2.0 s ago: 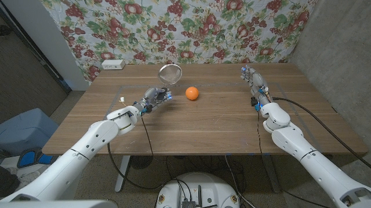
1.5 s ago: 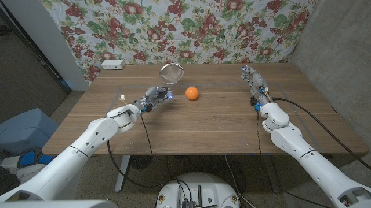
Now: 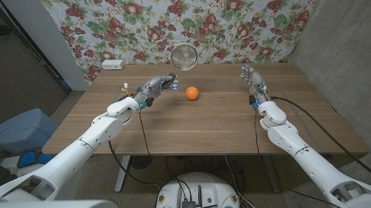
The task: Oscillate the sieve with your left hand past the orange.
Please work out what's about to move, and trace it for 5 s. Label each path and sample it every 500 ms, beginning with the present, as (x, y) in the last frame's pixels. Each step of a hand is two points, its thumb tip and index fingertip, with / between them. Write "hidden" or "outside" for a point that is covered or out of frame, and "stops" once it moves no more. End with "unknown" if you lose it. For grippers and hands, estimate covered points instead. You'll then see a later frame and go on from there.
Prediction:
metal sieve with black handle: (180, 63) (179, 63) (176, 67) (173, 73) (172, 80) (174, 80) (179, 72) (182, 66) (183, 65) (180, 67) (177, 74)
left robot hand: (173, 77)/(177, 81) (172, 78)/(177, 81) (170, 80)/(175, 83) (169, 84)/(173, 87) (168, 89)/(172, 92) (170, 88)/(174, 92) (172, 84)/(177, 87) (175, 80)/(179, 84) (175, 79)/(180, 83) (173, 81)/(178, 83) (172, 84)/(176, 87)
right robot hand: (246, 65)/(242, 68) (246, 65)/(242, 68) (248, 65)/(244, 68) (250, 64)/(247, 68) (252, 64)/(249, 68) stops

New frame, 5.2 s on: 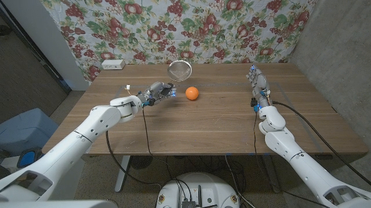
metal sieve with black handle: (176, 77) (176, 79) (178, 76) (180, 71) (183, 65) (183, 63) (181, 68) (177, 77) (177, 79) (178, 76) (180, 71)
left robot hand: (171, 86)/(175, 89) (171, 88)/(175, 90) (172, 86)/(176, 89) (173, 82)/(178, 85) (175, 78)/(180, 82) (175, 77)/(180, 81) (174, 81)/(178, 84) (172, 86)/(176, 90) (172, 88)/(176, 91) (173, 86)/(177, 89) (174, 83)/(178, 86)

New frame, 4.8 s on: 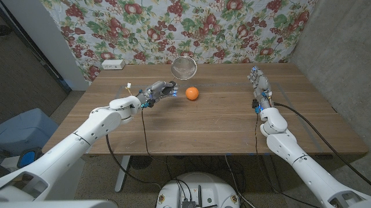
metal sieve with black handle: (179, 74) (181, 66) (181, 64) (180, 64) (177, 71) (177, 76) (178, 77) (180, 72) (183, 65) (183, 63) (181, 65)
robot's left hand: (176, 85) (177, 79) (177, 77) (175, 78) (174, 81) (173, 86) (174, 87) (175, 84) (177, 78) stops

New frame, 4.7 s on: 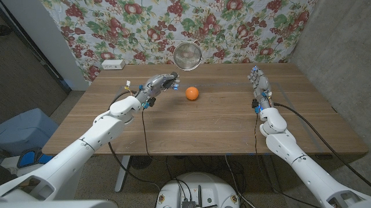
metal sieve with black handle: (183, 62) (179, 66) (176, 71) (176, 75) (177, 73) (179, 66) (182, 61) (181, 61) (180, 64) (176, 70) (173, 76)
left robot hand: (174, 77)/(179, 81) (172, 79)/(177, 83) (170, 82)/(175, 86) (170, 84)/(174, 87) (171, 83)/(175, 86) (172, 79)/(177, 82) (174, 76)/(178, 79) (173, 75)/(178, 79) (172, 77)/(177, 81) (170, 81)/(174, 84) (168, 84)/(172, 87)

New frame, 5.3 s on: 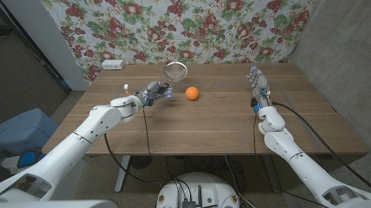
metal sieve with black handle: (172, 77) (170, 80) (170, 82) (169, 85) (169, 86) (168, 87) stops
left robot hand: (167, 86)/(172, 89) (166, 87)/(170, 90) (165, 89)/(170, 92) (164, 90)/(170, 94) (164, 91)/(170, 95) (163, 91)/(170, 95) (163, 89)/(170, 96) (164, 87)/(166, 96) (163, 84)/(158, 91) (162, 79)/(153, 81) (161, 73)/(151, 73)

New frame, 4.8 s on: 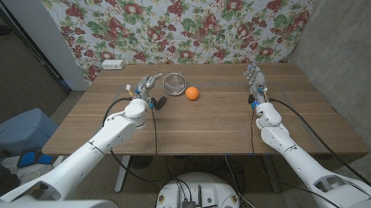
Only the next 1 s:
left robot hand: (161, 75)/(149, 76) (161, 70)/(154, 69) (159, 66)/(157, 67)

